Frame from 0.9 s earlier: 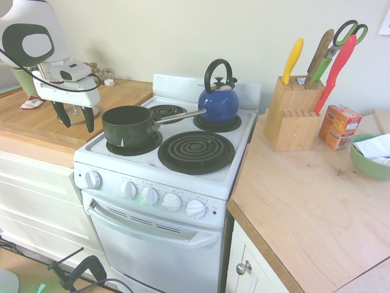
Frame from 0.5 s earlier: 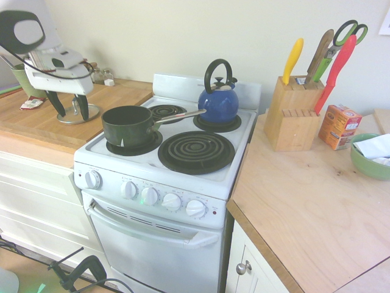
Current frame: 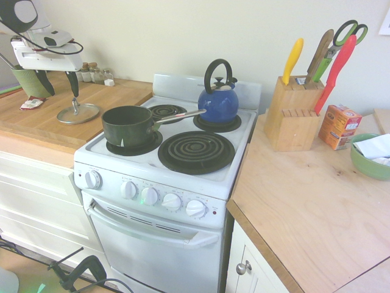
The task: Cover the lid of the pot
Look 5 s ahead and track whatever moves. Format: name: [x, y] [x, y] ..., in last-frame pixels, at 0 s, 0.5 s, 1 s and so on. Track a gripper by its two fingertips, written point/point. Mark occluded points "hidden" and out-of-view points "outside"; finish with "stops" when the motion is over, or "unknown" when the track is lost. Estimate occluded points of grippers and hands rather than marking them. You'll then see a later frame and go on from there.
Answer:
glass pot lid: [79, 114] [79, 114] [79, 114] [79, 114] [79, 114] [79, 114] [80, 114] [69, 96] [69, 75] [99, 87] [118, 96]
gripper: [76, 94]/[55, 93] [85, 103]/[65, 105] [85, 104]/[65, 106] [89, 101]/[69, 103] [85, 103]/[70, 105] [80, 104]/[73, 106] [80, 105]/[80, 105] [68, 88]/[68, 88] [69, 66]/[69, 66] [100, 73]/[100, 73] [121, 91]/[121, 91]

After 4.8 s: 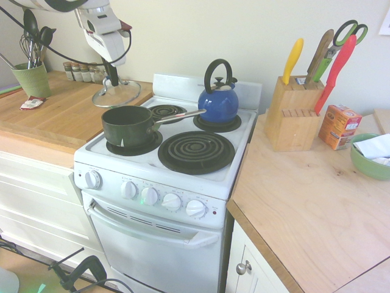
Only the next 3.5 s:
glass pot lid: [116, 93] [122, 101] [127, 108] [128, 110] [125, 112] stops
gripper: [116, 85]/[116, 85] [124, 94]/[124, 94] [126, 99]/[126, 99] [127, 99]/[127, 99] [123, 103]/[123, 103] [124, 107]/[124, 107] stops

